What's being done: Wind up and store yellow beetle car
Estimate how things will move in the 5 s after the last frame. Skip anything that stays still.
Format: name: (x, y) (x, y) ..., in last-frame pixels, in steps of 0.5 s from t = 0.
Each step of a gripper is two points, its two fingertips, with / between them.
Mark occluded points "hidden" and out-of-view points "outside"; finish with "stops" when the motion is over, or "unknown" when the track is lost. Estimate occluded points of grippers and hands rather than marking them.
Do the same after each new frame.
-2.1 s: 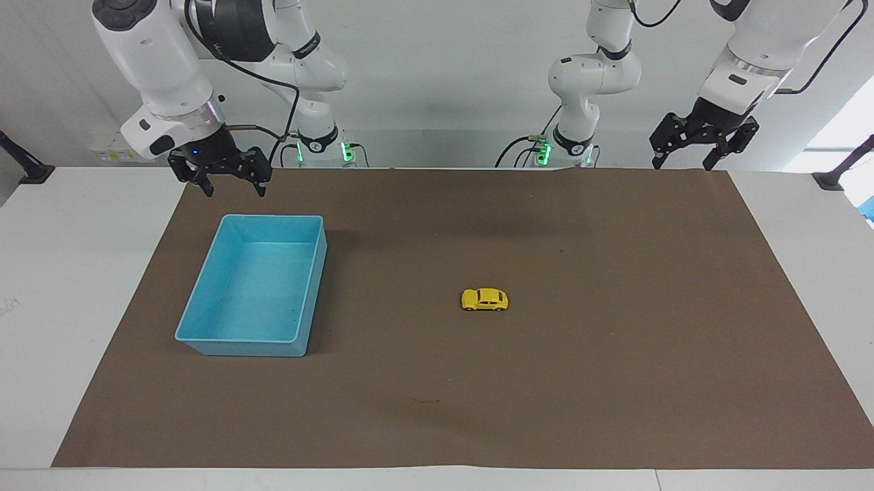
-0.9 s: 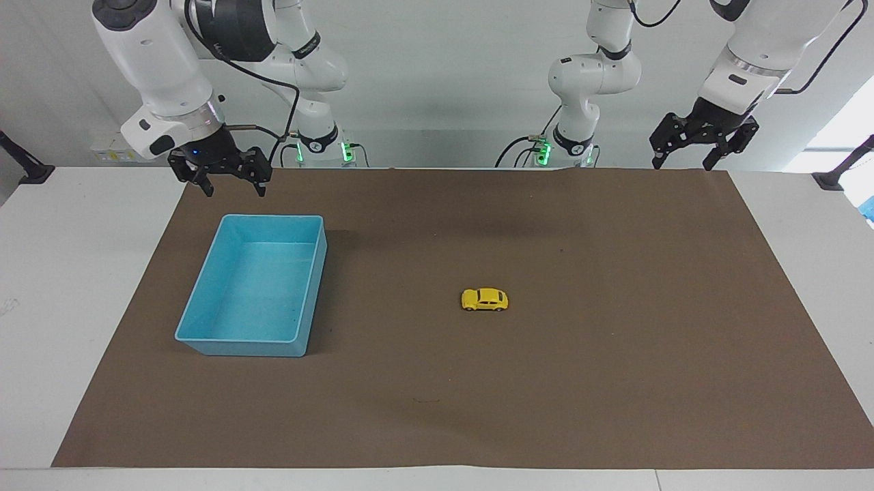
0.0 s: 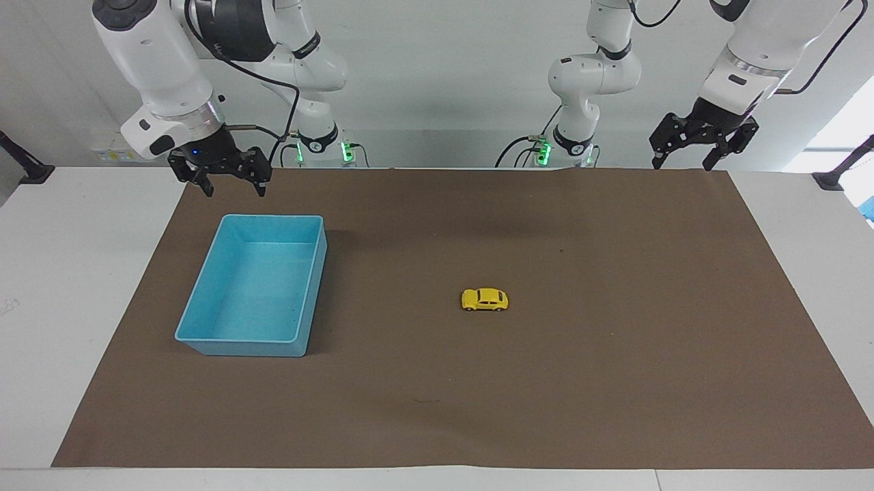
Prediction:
robot's left gripper: (659, 165)/(706, 166) (656, 166)/(704, 167) (653, 169)/(699, 169) (652, 174)/(695, 169) (653, 181)/(687, 166) (641, 200)/(661, 174) (616, 223)/(620, 191) (571, 254)/(565, 222) (538, 282)/(527, 249) (505, 301)/(496, 268) (489, 310)/(482, 278)

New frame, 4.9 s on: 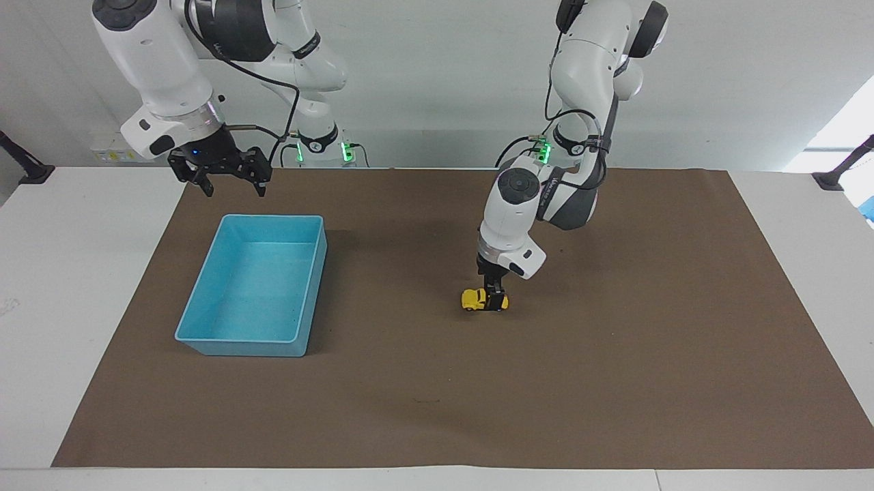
yellow beetle toy car: (485, 299) (485, 299) (485, 300) (498, 300) (537, 304) (551, 307) (535, 306) (421, 299) (353, 295) (343, 295) (340, 295)
robot's left gripper: (490, 309)/(483, 277) (492, 314)/(485, 284) (489, 310)/(486, 294) (498, 310)/(495, 294) (541, 314)/(537, 298) (558, 316)/(554, 300) (564, 330)/(556, 298) (570, 325)/(561, 291) (574, 326)/(564, 292) (586, 326)/(574, 291) (600, 320)/(590, 286)

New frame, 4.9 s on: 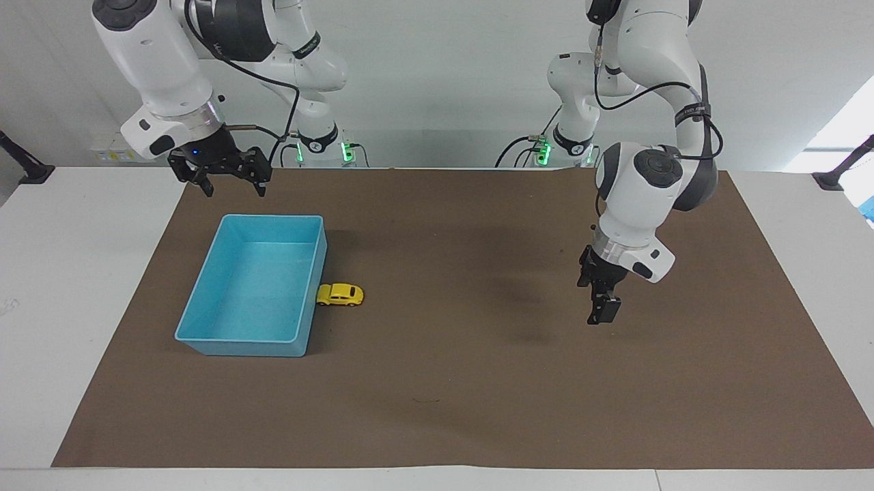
robot's left gripper: (595, 322)/(584, 288) (612, 312)/(608, 279) (632, 295)/(638, 263) (643, 276)/(664, 252) (652, 257)/(687, 243) (654, 234)/(696, 228) (650, 212)/(695, 208) (657, 192)/(705, 191) (651, 191)/(697, 191) (654, 178)/(701, 179) (656, 178)/(703, 179)
robot's right gripper: (212, 192)/(260, 192) (211, 192)/(260, 193) (213, 193)/(261, 193) (218, 193)/(266, 194) (243, 187)/(284, 199) (261, 181)/(292, 203) (292, 178)/(310, 208) (312, 192)/(316, 227) (329, 219)/(327, 255) (336, 249)/(334, 283) (339, 269)/(336, 301)

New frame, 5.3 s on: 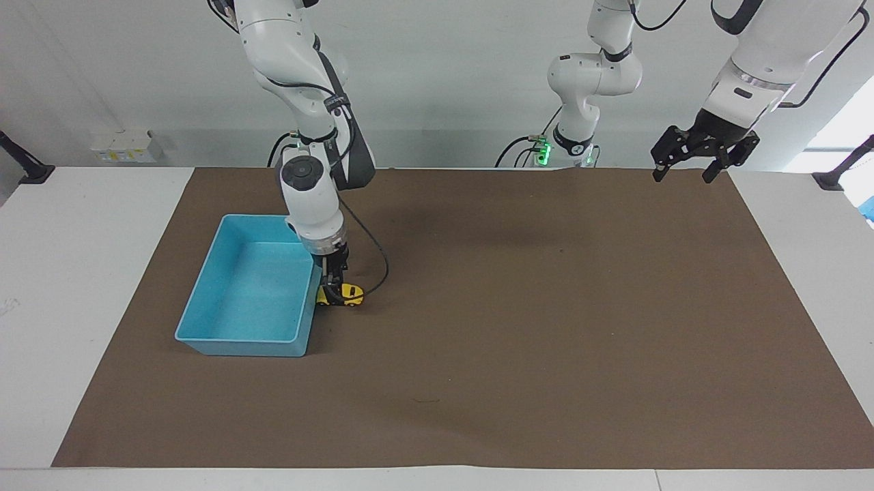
yellow beetle toy car: (340, 295) (340, 295) (341, 293) (339, 292) (339, 284) (341, 270) (335, 261) (302, 260) (265, 265) (249, 266) (250, 270)
robot's right gripper: (342, 271)/(339, 302) (344, 276)/(341, 306) (346, 286)/(344, 302) (343, 284)/(342, 301) (343, 278)/(341, 294) (345, 263)/(345, 279) (339, 252)/(346, 267) (302, 250)/(314, 264) (266, 252)/(283, 262) (239, 255)/(260, 258) (244, 262)/(265, 263)

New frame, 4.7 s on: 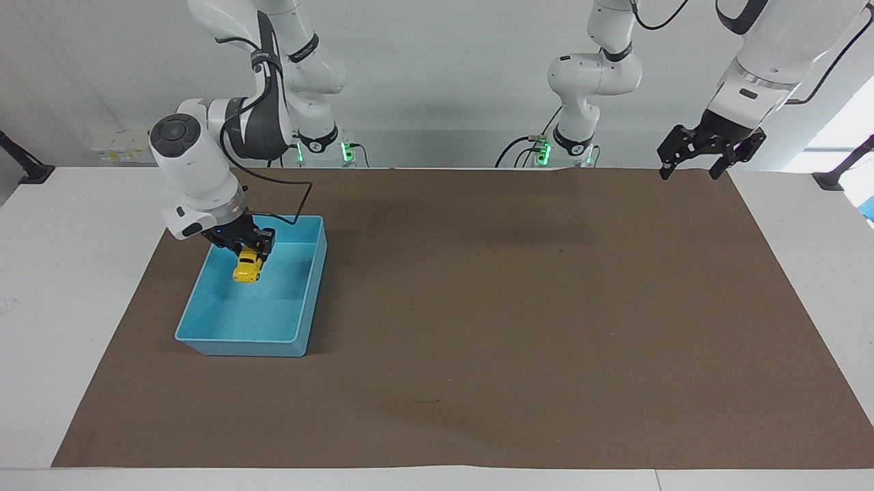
yellow beetle toy car: (247, 266) (251, 272) (263, 278) (269, 283) stops
robot's right gripper: (243, 255)/(263, 257) (245, 263)/(265, 264) (257, 272)/(276, 272) (261, 275)/(282, 274) (245, 277)/(283, 275) (226, 270)/(268, 268) (233, 253)/(276, 252) (216, 224)/(262, 225) (207, 211)/(255, 213) (204, 200)/(252, 201) (207, 185)/(256, 185)

